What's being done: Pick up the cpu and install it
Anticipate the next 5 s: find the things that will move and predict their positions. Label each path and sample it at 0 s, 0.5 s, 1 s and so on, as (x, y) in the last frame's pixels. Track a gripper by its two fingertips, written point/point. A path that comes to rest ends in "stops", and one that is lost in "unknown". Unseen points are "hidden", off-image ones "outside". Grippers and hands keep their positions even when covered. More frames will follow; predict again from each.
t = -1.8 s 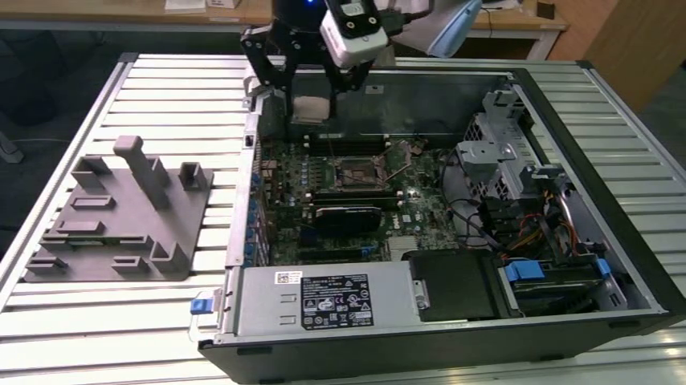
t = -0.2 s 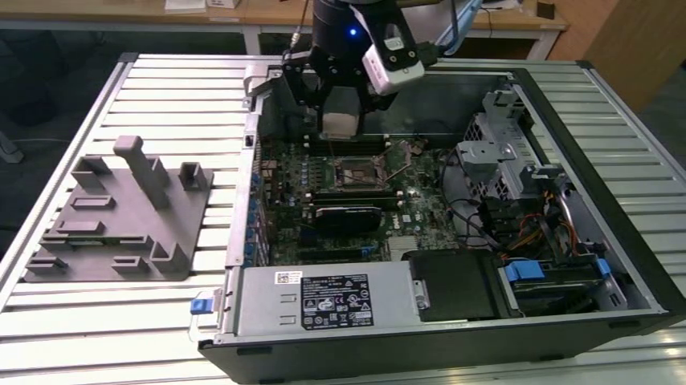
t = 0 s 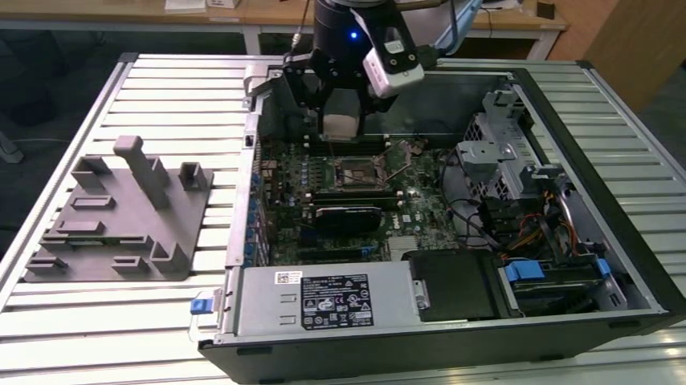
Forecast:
silver CPU chip: (341, 126) (343, 128) (344, 131) (345, 133) (346, 136) (347, 138) (350, 140) (355, 141) (361, 144) stops
gripper: (356, 131)/(322, 129) (358, 133)/(325, 131) (359, 135)/(327, 133) (361, 137)/(329, 136) (361, 140)/(330, 139) (361, 142)/(330, 141) (364, 143)/(334, 142) (369, 146)/(340, 145) (374, 148)/(345, 148) stops

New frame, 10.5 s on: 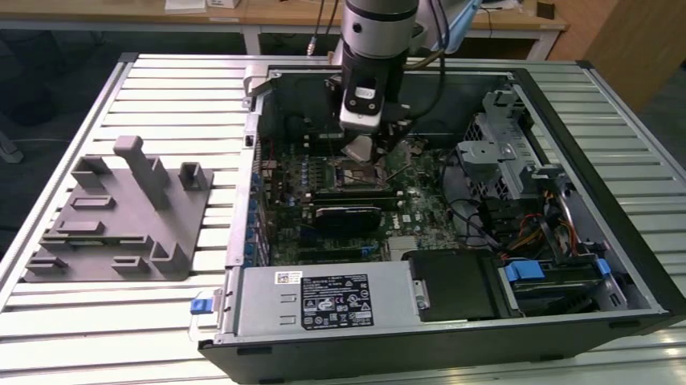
gripper: (373, 159)/(351, 144) (372, 160)/(352, 143) (372, 161)/(353, 143) (371, 162)/(355, 143) (370, 163)/(356, 143) (369, 163)/(358, 143) (368, 164)/(359, 143) (367, 165)/(360, 144) (366, 166)/(362, 145) stops

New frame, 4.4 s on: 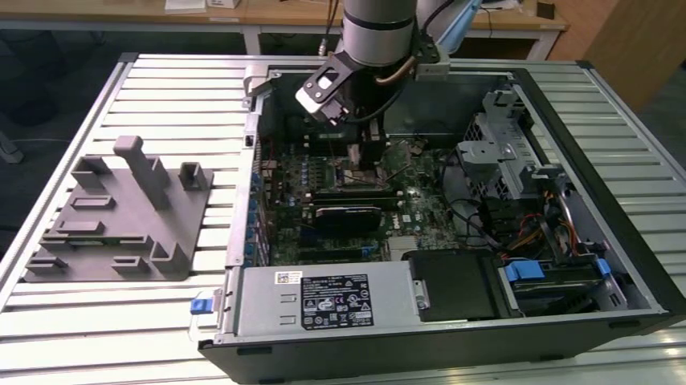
silver CPU chip: (364, 154) (364, 156) (363, 158) (363, 160) (362, 161) (362, 163) (361, 164) stops
gripper: (365, 168)/(362, 146) (364, 169)/(362, 148) (364, 172)/(361, 151) (363, 172)/(360, 152) (362, 175)/(359, 154) (361, 176)/(358, 156) (360, 175)/(357, 156) (359, 176)/(356, 156) stops

